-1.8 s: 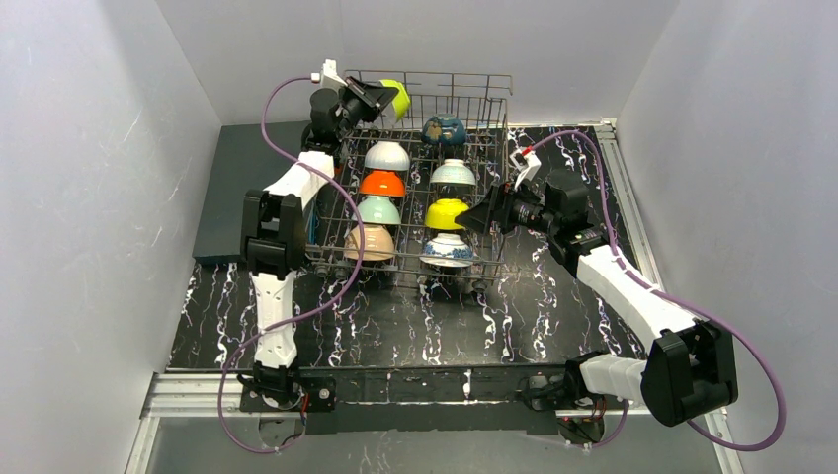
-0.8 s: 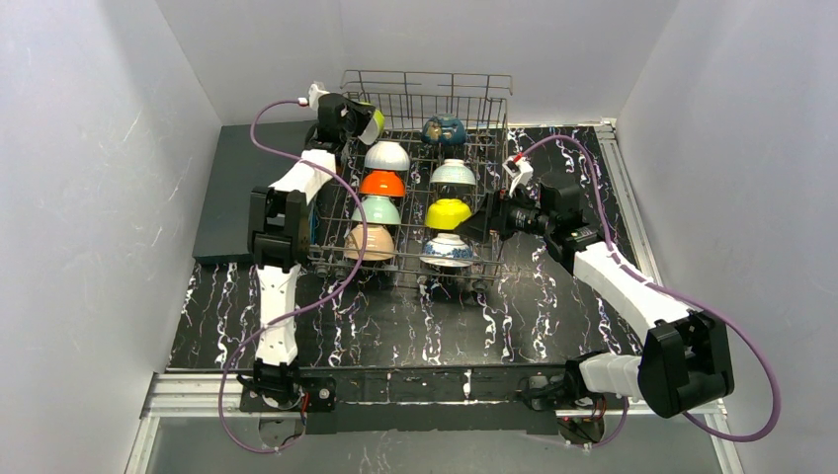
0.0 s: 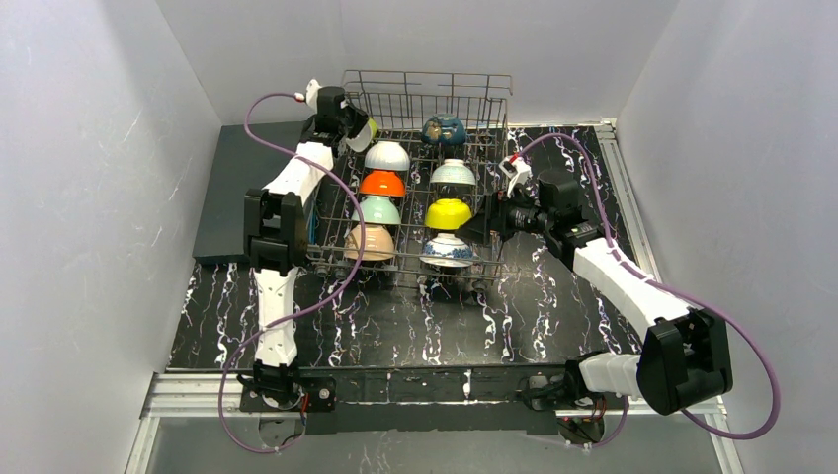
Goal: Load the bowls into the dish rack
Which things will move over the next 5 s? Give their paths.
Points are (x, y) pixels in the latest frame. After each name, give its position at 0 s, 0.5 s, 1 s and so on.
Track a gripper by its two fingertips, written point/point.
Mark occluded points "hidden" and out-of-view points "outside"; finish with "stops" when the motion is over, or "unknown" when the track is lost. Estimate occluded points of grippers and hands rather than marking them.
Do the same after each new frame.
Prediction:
lime green bowl: (361, 131) (369, 106) (387, 122) (379, 158) (376, 159) (381, 158) (397, 141) (403, 135) (396, 141) (391, 148) (387, 155)
wire dish rack: (416, 183) (416, 183) (416, 183) (420, 187) (429, 206) (432, 216) stops
white bowl: (386, 156) (386, 156) (386, 156) (391, 160) (403, 177) (406, 187) stops
orange bowl: (382, 185) (382, 185) (382, 185) (386, 188) (396, 208) (399, 219) stops
mint green bowl: (377, 211) (377, 211) (377, 211) (380, 215) (389, 236) (390, 247) stops
tan bowl: (371, 244) (371, 244) (371, 244) (373, 249) (379, 270) (380, 283) stops
dark blue patterned bowl: (444, 131) (444, 131) (444, 131) (446, 134) (462, 152) (467, 162) stops
pale celadon bowl: (453, 173) (453, 173) (453, 173) (457, 177) (470, 200) (474, 213) stops
yellow bowl: (449, 215) (449, 215) (449, 215) (453, 219) (464, 244) (466, 258) stops
blue and white porcelain bowl: (446, 251) (446, 251) (446, 251) (452, 257) (459, 285) (461, 300) stops
robot's left gripper: (364, 114)/(365, 113) (376, 94)/(378, 92) (395, 114)/(396, 113) (387, 151)/(389, 150) (383, 151)/(385, 150) (386, 153)/(388, 152) (405, 133)/(407, 132) (412, 124)/(413, 123) (403, 130)/(405, 129) (399, 139)/(400, 138) (393, 148)/(395, 147)
robot's right gripper: (455, 231)/(474, 223) (456, 204)/(479, 197) (491, 193)/(518, 193) (505, 208)/(505, 208) (519, 240)/(519, 240) (504, 243)/(529, 244) (497, 208)/(524, 208) stops

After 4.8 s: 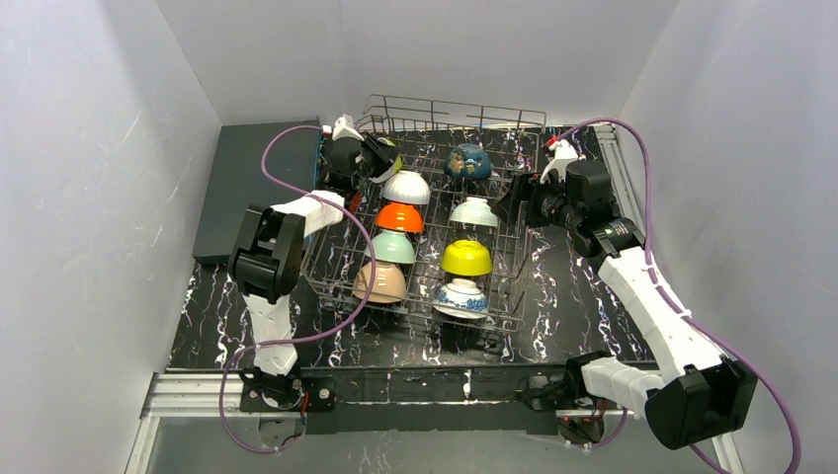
lime green bowl: (385, 157) (393, 152) (400, 146) (396, 147) (385, 159) (378, 163) stops
robot's left gripper: (395, 151)/(398, 149) (399, 137)/(400, 136) (412, 134)/(414, 133) (403, 142)/(405, 141) (387, 175)/(395, 169) (376, 184)/(402, 168) (360, 142)/(395, 134) (329, 121)/(358, 112) (270, 194)/(302, 180) (266, 253)/(299, 237) (274, 254)/(307, 242)
robot's right gripper: (493, 207)/(520, 204) (494, 206)/(521, 204) (494, 207)/(522, 204) (494, 208)/(522, 204) (494, 210)/(521, 206) (494, 210)/(521, 206) (493, 209)/(520, 206) (484, 207)/(513, 205) (550, 180)/(579, 193) (569, 243)/(598, 262) (572, 246)/(603, 259)

